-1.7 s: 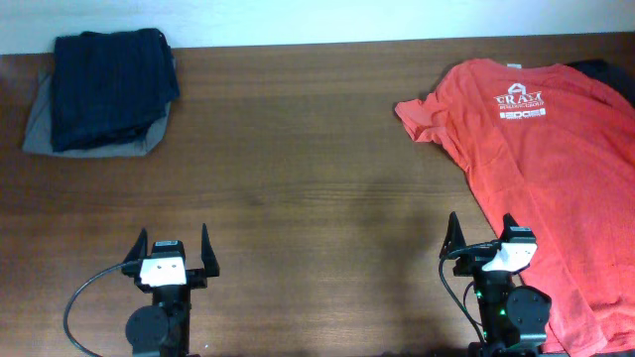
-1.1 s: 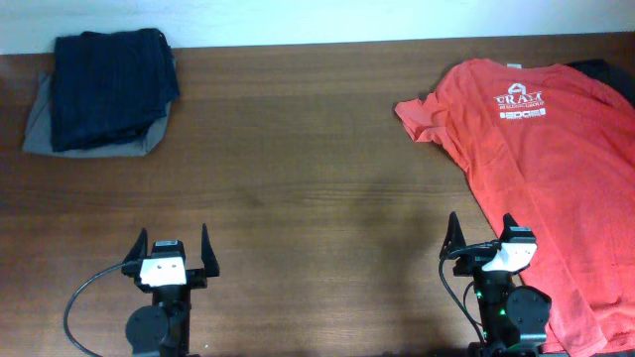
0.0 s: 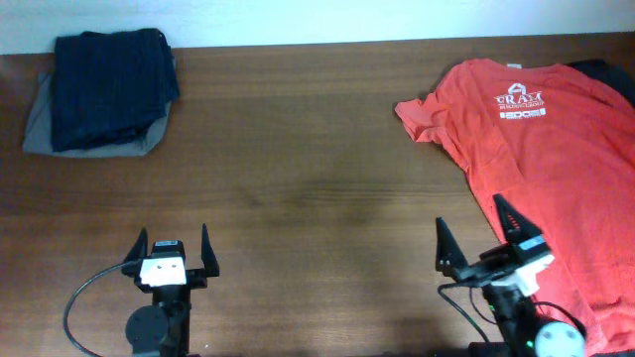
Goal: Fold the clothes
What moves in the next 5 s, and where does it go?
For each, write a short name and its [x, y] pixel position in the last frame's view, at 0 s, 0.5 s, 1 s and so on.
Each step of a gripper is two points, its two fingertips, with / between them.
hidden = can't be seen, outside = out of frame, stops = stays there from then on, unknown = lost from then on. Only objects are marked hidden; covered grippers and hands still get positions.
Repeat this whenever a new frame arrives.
red T-shirt with white logo: [564, 188] [564, 188] [564, 188] [564, 188] [564, 188] [564, 188] [562, 189] [561, 189] [513, 196] [459, 201] [419, 206]
robot's right gripper: [441, 217]/[496, 195] [438, 133]/[490, 119] [409, 113]/[451, 102] [412, 129]/[451, 115] [412, 138]/[451, 125] [411, 141]/[448, 129] [428, 137]/[433, 135] [409, 134]/[409, 134] [341, 141]/[341, 141] [257, 177]/[257, 177] [230, 202]/[237, 198]

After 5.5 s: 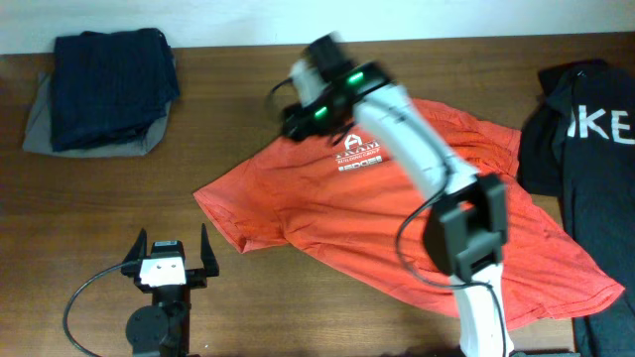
red T-shirt with white logo: [419, 206] [419, 206] [419, 206] [419, 206] [419, 206] [419, 206] [419, 206] [403, 209] [387, 213] [382, 214] [382, 214]
robot's right gripper: [284, 134]/[313, 128] [364, 103]/[364, 103] [358, 125]/[358, 125] [335, 133]/[336, 133] [328, 130]/[328, 130] [312, 138]/[312, 138] [304, 141]/[304, 141] [271, 158]/[271, 158] [221, 187]/[221, 187] [206, 190]/[206, 190] [288, 112]/[330, 112]

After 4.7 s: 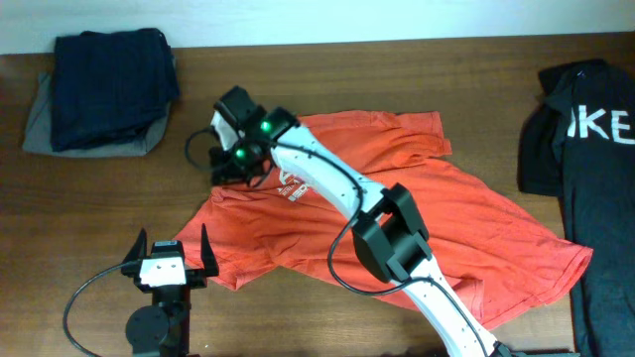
red T-shirt with white logo: [382, 214] [382, 214] [382, 214] [382, 214] [382, 213] [364, 211] [349, 206] [343, 204] stops
robot's right gripper: [216, 180]/[219, 179] [368, 90]/[412, 99] [414, 103]/[451, 123] [402, 115]/[432, 135] [403, 112]/[411, 118] [322, 96]/[322, 96] [246, 94]/[249, 95] [247, 108]/[274, 117] [413, 51]/[456, 71] [481, 39]/[538, 61] [481, 109]/[536, 126]

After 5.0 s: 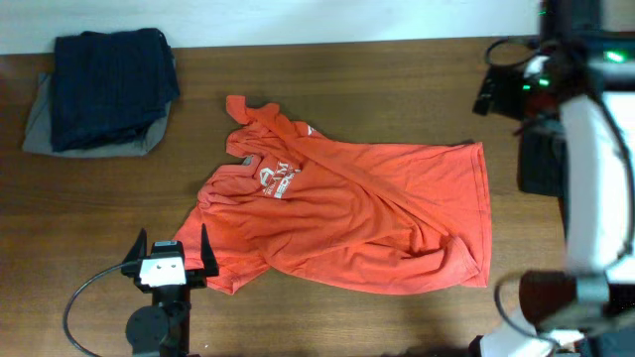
red T-shirt with white logo: [343, 204] [343, 204] [343, 204] [343, 204] [343, 204] [343, 204] [343, 204] [342, 192] [340, 176] stops
robot's right gripper: [481, 109]/[536, 126] [465, 137]/[508, 150] [450, 136]/[487, 150] [449, 136]/[485, 150] [454, 140]/[479, 149] [458, 143]/[481, 152] [470, 148]/[470, 148] [475, 104]/[476, 104] [481, 41]/[497, 52] [486, 82]/[523, 107] [530, 88]/[577, 119]

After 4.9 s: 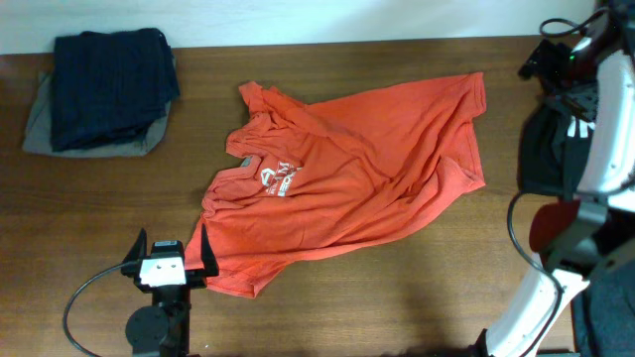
robot's right gripper: [526, 79]/[571, 109] [518, 99]/[572, 127] [472, 130]/[524, 150] [446, 140]/[492, 146] [430, 168]/[466, 160] [435, 172]/[459, 167] [459, 172]/[459, 172] [474, 184]/[474, 184] [474, 207]/[484, 208] [458, 232]/[509, 238] [475, 192]/[524, 209]

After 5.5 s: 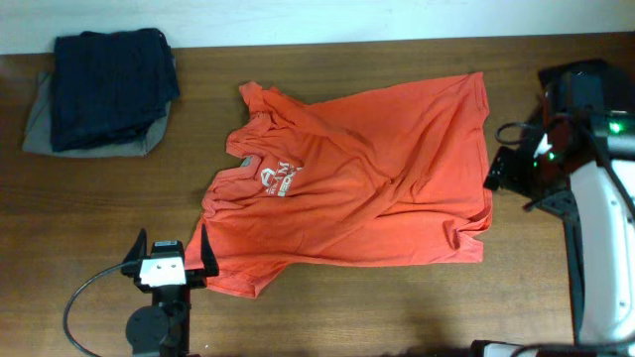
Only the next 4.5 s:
robot's left gripper: [143, 233]/[198, 226] [145, 214]/[205, 216] [145, 169]/[202, 172] [173, 229]/[221, 224] [164, 264]/[211, 250] [170, 265]/[214, 253] [174, 262]/[212, 251] [178, 271]/[214, 260] [193, 269]/[201, 266] [198, 267]/[198, 267]
robot's right gripper: [493, 186]/[549, 208] [503, 205]/[563, 230] [495, 214]/[550, 239] [479, 226]/[530, 251] [478, 224]/[529, 248] [478, 224]/[528, 248] [474, 229]/[524, 253] [468, 232]/[516, 256] [455, 237]/[498, 259] [446, 235]/[481, 254]

